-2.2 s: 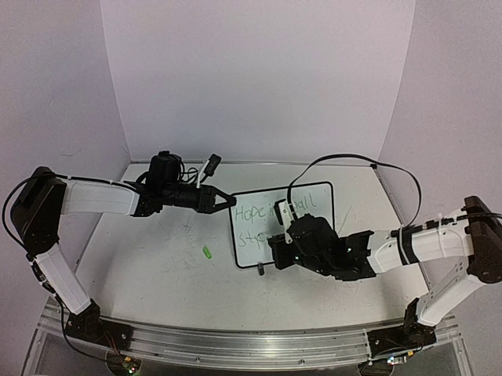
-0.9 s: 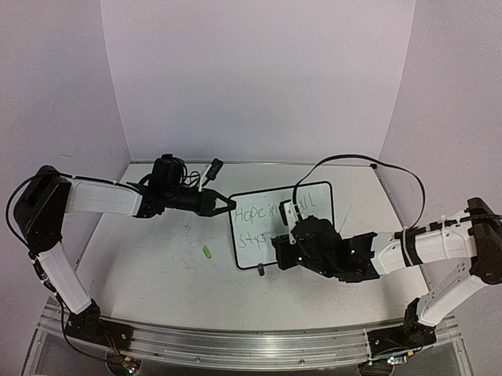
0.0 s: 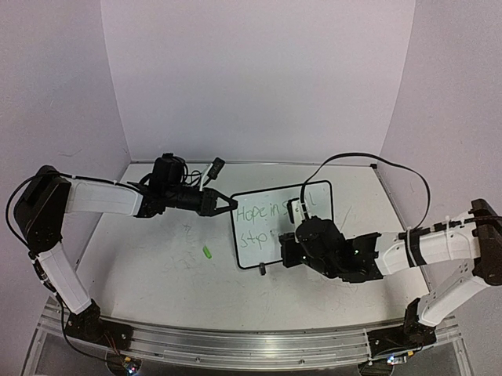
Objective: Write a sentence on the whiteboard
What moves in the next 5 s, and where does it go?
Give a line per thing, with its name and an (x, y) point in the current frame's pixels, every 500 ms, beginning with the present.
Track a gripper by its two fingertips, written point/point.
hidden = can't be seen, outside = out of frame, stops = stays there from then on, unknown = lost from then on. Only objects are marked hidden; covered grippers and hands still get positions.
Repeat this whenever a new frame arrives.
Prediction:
white marker pen: (285, 241) (284, 244) (281, 246) (282, 247) (282, 249) (282, 250) (289, 251) (289, 249) (319, 220) (330, 202) (329, 207)
robot's left gripper: (235, 205)/(236, 205) (235, 205)/(236, 205) (235, 205)/(236, 205) (235, 205)/(236, 205) (235, 205)/(236, 205) (235, 205)/(236, 205) (235, 205)/(236, 205) (235, 205)/(236, 205) (227, 201)/(234, 204) (178, 171)/(198, 169) (187, 238)/(203, 232)
robot's right gripper: (281, 239)/(283, 238) (280, 240)/(283, 239) (277, 241)/(280, 241) (279, 243)/(282, 242) (282, 247)/(285, 246) (277, 247)/(280, 246) (287, 244)/(289, 244) (286, 244)/(288, 243) (315, 217)/(318, 217) (330, 194)/(333, 193) (322, 208)/(324, 207)

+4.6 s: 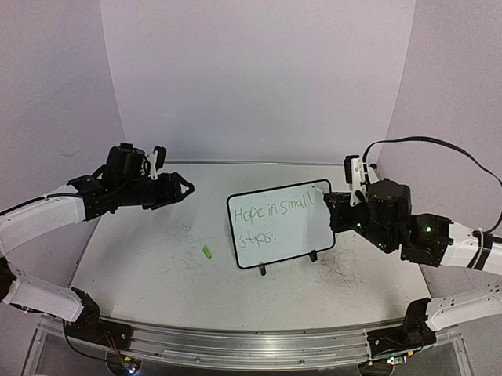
white marker pen: (331, 198) (328, 210) (328, 219) (324, 219) (318, 221) (309, 228) (271, 249) (220, 264) (219, 265) (219, 261) (217, 261)
green marker cap: (207, 252) (207, 252) (207, 252) (206, 253) (205, 254) (205, 258) (202, 265) (195, 260) (197, 257) stops
robot's left gripper: (176, 194)/(193, 189) (193, 242)/(208, 236) (197, 252)/(209, 248) (197, 254)/(204, 250) (197, 258)/(205, 253) (199, 258)/(202, 256) (193, 270)/(196, 268) (190, 259)/(192, 256) stops
robot's right gripper: (326, 197)/(328, 197) (324, 210)/(326, 210) (324, 219)/(326, 218) (319, 220)/(321, 219) (313, 222)/(315, 221) (311, 223)/(314, 222) (265, 251)/(267, 250) (213, 266)/(215, 264) stops

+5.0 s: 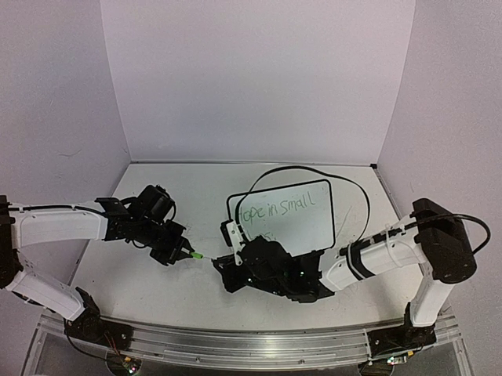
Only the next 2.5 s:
white marker pen: (217, 261) (210, 261) (198, 267) (195, 273) (191, 272) (191, 267)
green marker cap: (196, 255) (193, 255) (182, 259) (178, 265) (172, 266) (172, 264)
robot's left gripper: (191, 255)/(192, 252) (190, 255)/(191, 252) (179, 259)/(181, 256) (171, 267)/(173, 264) (157, 274)/(163, 261) (145, 204)/(167, 179)
robot's right gripper: (215, 263)/(217, 262) (206, 261)/(209, 260) (192, 262)/(194, 261) (196, 275)/(211, 266) (226, 237)/(257, 224) (310, 146)/(346, 147)

